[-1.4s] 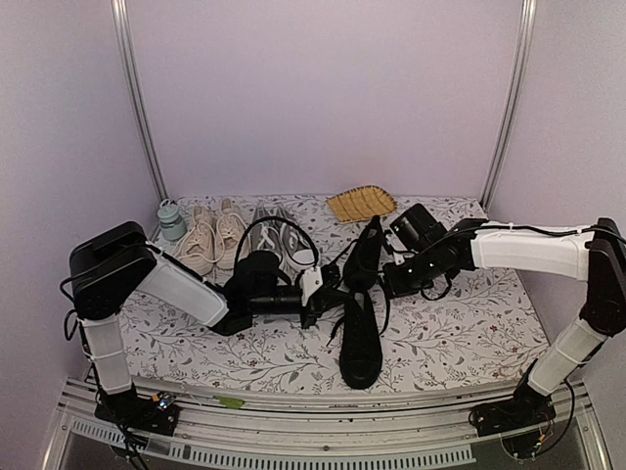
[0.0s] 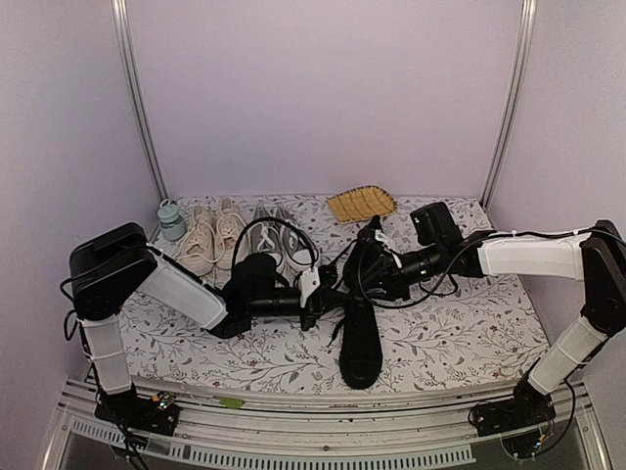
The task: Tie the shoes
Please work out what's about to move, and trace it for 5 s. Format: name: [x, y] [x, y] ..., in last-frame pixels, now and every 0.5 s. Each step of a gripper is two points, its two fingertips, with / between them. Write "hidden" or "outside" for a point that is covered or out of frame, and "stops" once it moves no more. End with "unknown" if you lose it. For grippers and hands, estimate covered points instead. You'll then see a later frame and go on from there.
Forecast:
robot's left gripper: [350, 300]/[350, 300] [350, 300]/[350, 300] [349, 300]/[349, 300] [334, 281]/[338, 312] [311, 259]/[310, 273] [308, 283]/[306, 292] [310, 284]/[309, 286] [298, 297]/[298, 297] [326, 287]/[324, 298] [339, 297]/[338, 306] [333, 294]/[332, 304]

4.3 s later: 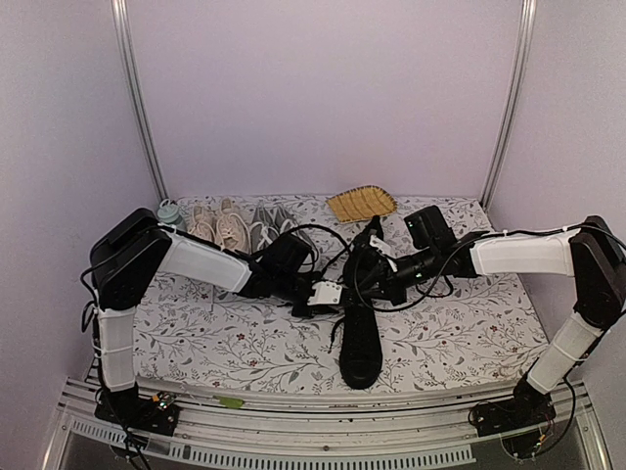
robot's left gripper: [338, 301]/[336, 312] [335, 292]/[334, 301] [331, 298]/[331, 299] [332, 296]/[332, 296] [348, 328]/[348, 328] [383, 311]/[383, 311] [384, 303]/[384, 303] [382, 320]/[381, 339] [350, 313]/[348, 331] [333, 295]/[335, 306] [346, 298]/[346, 309]
robot's right gripper: [354, 295]/[354, 295] [354, 295]/[354, 295] [353, 296]/[353, 296] [353, 293]/[353, 293] [352, 289]/[352, 289] [354, 284]/[354, 284] [354, 284]/[354, 284] [354, 284]/[354, 284] [351, 288]/[351, 288] [343, 290]/[343, 290] [342, 288]/[342, 288]

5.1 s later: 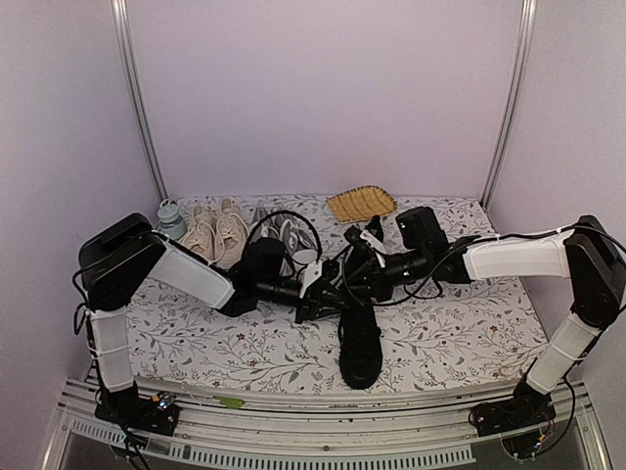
robot's left gripper: [347, 300]/[347, 310] [343, 295]/[343, 306] [345, 299]/[345, 299] [344, 296]/[344, 296] [344, 295]/[344, 295] [343, 300]/[343, 300] [343, 306]/[343, 306] [342, 316]/[342, 316] stops
robot's right gripper: [342, 289]/[342, 289] [341, 291]/[341, 291] [341, 292]/[341, 292] [344, 303]/[349, 292] [344, 336]/[350, 324] [360, 320]/[360, 320] [385, 331]/[385, 331] [373, 329]/[380, 324] [356, 309]/[360, 306] stops

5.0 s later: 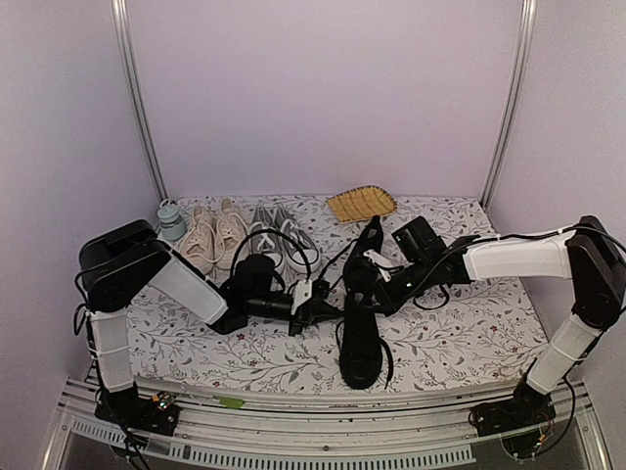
robot's left gripper: [340, 315]/[340, 317] [336, 295]/[334, 331] [350, 309]/[348, 330] [354, 305]/[353, 326] [356, 317]/[356, 317] [343, 313]/[343, 313] [335, 296]/[335, 328] [357, 297]/[352, 339] [357, 302]/[356, 320] [356, 308]/[357, 315] [357, 303]/[358, 316]

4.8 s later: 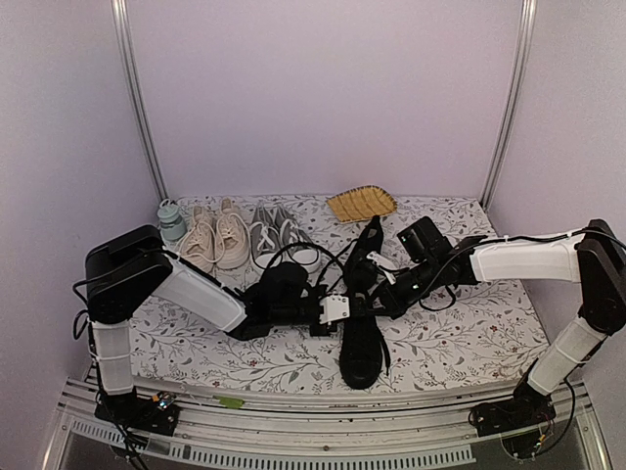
robot's right gripper: [362, 312]/[362, 312] [363, 311]/[364, 310] [364, 311]/[366, 309] [371, 294]/[373, 293] [365, 301]/[366, 301] [361, 310]/[362, 309] [359, 311]/[360, 310] [357, 311]/[359, 309] [359, 308]/[359, 308] [361, 302]/[361, 302] [359, 307]/[359, 306]

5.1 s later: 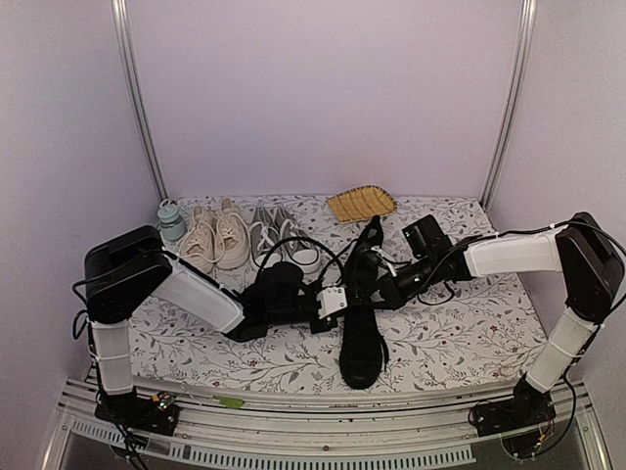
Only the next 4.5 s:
robot's left gripper: [355, 304]/[355, 304] [354, 303]/[354, 303] [353, 304]/[353, 304] [353, 305]/[353, 305] [353, 304]/[353, 304] [354, 305]/[354, 305] [353, 302]/[354, 312] [347, 300]/[348, 322] [352, 290]/[353, 317] [355, 302]/[355, 309]

